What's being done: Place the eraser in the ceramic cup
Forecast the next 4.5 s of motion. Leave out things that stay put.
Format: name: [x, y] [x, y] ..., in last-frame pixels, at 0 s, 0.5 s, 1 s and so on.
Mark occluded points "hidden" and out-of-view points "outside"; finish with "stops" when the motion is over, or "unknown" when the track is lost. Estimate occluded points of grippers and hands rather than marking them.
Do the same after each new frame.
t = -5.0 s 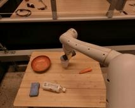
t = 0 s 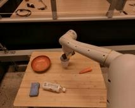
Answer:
dark eraser: [68, 55] [66, 57] [65, 59] stops

